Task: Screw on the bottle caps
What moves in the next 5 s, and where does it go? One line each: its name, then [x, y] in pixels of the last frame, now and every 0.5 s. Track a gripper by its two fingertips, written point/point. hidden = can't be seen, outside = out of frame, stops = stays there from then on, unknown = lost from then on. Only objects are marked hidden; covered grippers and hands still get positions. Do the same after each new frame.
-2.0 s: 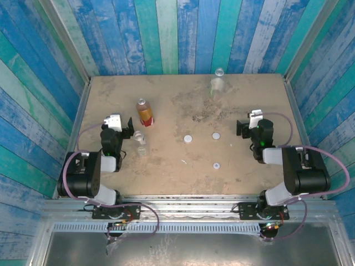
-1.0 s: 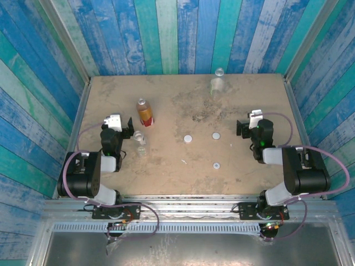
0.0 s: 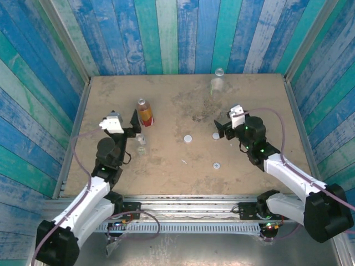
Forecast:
small clear bottle: [141, 145] [141, 145] [141, 145] [142, 144] [151, 144] [171, 146] [183, 148] [184, 151] stops
white bottle cap: [188, 139] [188, 139] [188, 139] [188, 139] [188, 139] [188, 139] [188, 139] [188, 139] [188, 139] [191, 137] [198, 133]
robot's left gripper: [114, 111]/[135, 111] [127, 131]/[146, 131] [132, 136]/[150, 135] [136, 135]/[144, 134] [147, 134]/[155, 136] [176, 134]/[181, 140] [187, 140]/[190, 147] [184, 140]/[190, 151] [176, 140]/[185, 156] [172, 141]/[182, 157] [176, 145]/[187, 160]
robot's right gripper: [216, 121]/[234, 111] [209, 127]/[226, 117] [207, 125]/[224, 115] [207, 125]/[224, 115] [207, 125]/[224, 116] [206, 126]/[223, 117] [207, 125]/[224, 117] [202, 126]/[218, 119] [187, 140]/[199, 131] [187, 140]/[195, 134] [201, 136]/[211, 131]

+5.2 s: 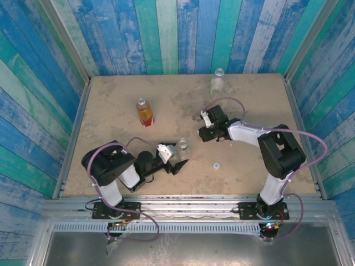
white bottle cap: [201, 132] [201, 131] [201, 131] hidden hidden hidden hidden hidden hidden hidden [186, 145]
robot's left gripper: [176, 145]/[187, 160] [181, 144]/[188, 154] [181, 144]/[187, 154] [184, 148]/[188, 158] stops
robot's right gripper: [200, 135]/[211, 130] [201, 135]/[212, 130] [201, 131]/[214, 126] [198, 134]/[209, 130] [197, 134]/[206, 130] [198, 132]/[206, 129] [198, 132]/[205, 130] [199, 130]/[205, 127] [192, 132]/[198, 127] [184, 143]/[190, 138] [183, 148]/[188, 142]

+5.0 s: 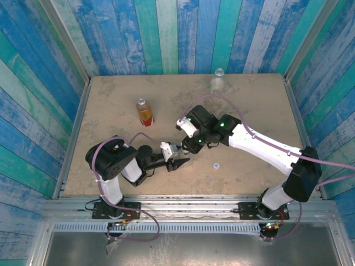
robot's right gripper: [183, 148]/[188, 142] [184, 149]/[189, 143] [184, 150]/[190, 142] [185, 142]/[194, 134] [186, 142]/[190, 139] [192, 150]/[194, 149] [189, 139]/[191, 137] [192, 148]/[193, 147] [193, 151]/[198, 137] [191, 157]/[188, 141] [188, 157]/[186, 146]

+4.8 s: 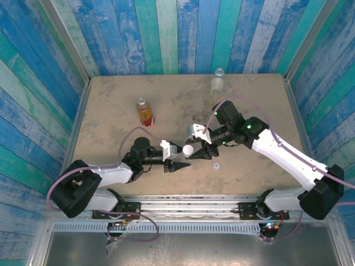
small clear bottle: [186, 158] [186, 151] [186, 143] [186, 139] [187, 148] [187, 150] [187, 150] [187, 148] [187, 147] [187, 150] [188, 153]
white bottle cap: [188, 150] [188, 142] [188, 133] [188, 129] [188, 138] [188, 141] [188, 141] [188, 139] [188, 137] [188, 140] [188, 143]
robot's left gripper: [189, 152]/[190, 164] [189, 153]/[190, 165] [186, 143]/[190, 154] [186, 131]/[192, 141] [188, 140]/[191, 152] [189, 142]/[191, 155] [188, 139]/[191, 151] [184, 127]/[191, 137] [188, 142]/[191, 154] [190, 147]/[190, 159] [190, 146]/[191, 159]
robot's right gripper: [189, 158]/[187, 144] [188, 155]/[186, 147] [185, 145]/[186, 137] [186, 131]/[192, 123] [190, 148]/[192, 131] [188, 151]/[188, 137] [186, 143]/[187, 135] [190, 135]/[197, 129] [194, 144]/[197, 127] [188, 150]/[187, 136] [186, 148]/[185, 141]

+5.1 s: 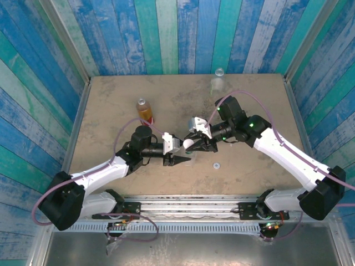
small clear bottle: [188, 154] [186, 141] [187, 139] [187, 141] [187, 140] [187, 138] [188, 138] [188, 140] [188, 141] [187, 133] [188, 137]
white bottle cap: [189, 144] [187, 131] [188, 129] [189, 130] [189, 129] [189, 127] [190, 127] [189, 129] [189, 129] [190, 123] [191, 126]
robot's left gripper: [190, 146]/[191, 159] [185, 132]/[191, 142] [186, 130]/[192, 140] [190, 140]/[192, 152] [191, 141]/[192, 154] [187, 129]/[192, 140] [186, 127]/[192, 137] [189, 134]/[192, 145] [189, 135]/[192, 146] [186, 127]/[193, 136] [186, 126]/[192, 136]
robot's right gripper: [187, 149]/[185, 141] [184, 131]/[188, 125] [186, 130]/[193, 120] [188, 142]/[191, 127] [187, 143]/[188, 134] [185, 129]/[190, 122] [190, 130]/[198, 120] [188, 132]/[198, 118] [185, 133]/[189, 127] [185, 124]/[192, 119] [186, 125]/[195, 118]

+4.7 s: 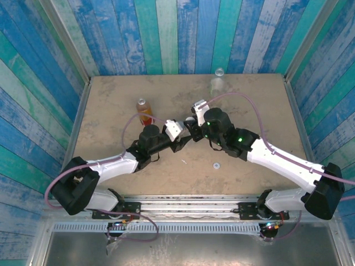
small clear bottle: [187, 132] [189, 141] [190, 148] [190, 148] [191, 136] [189, 130] [189, 131] [191, 140] [192, 139] [190, 128] [188, 117]
white bottle cap: [190, 121] [191, 130] [193, 137] [193, 137] [192, 124] [191, 119] [191, 121] [193, 129] [195, 127] hidden hidden
robot's left gripper: [186, 125]/[193, 135] [188, 133]/[192, 144] [193, 142]/[193, 153] [193, 141]/[193, 153] [189, 126]/[195, 136] [188, 122]/[195, 131] [190, 125]/[195, 136] [194, 133]/[196, 145] [192, 127]/[197, 147] [165, 127]/[179, 140] [154, 127]/[171, 136]
robot's right gripper: [186, 122]/[193, 118] [190, 135]/[197, 121] [188, 144]/[191, 130] [188, 141]/[190, 133] [187, 125]/[191, 119] [188, 119]/[195, 114] [194, 131]/[203, 117] [190, 137]/[195, 125] [191, 133]/[194, 125] [190, 104]/[196, 100] [181, 94]/[187, 91]

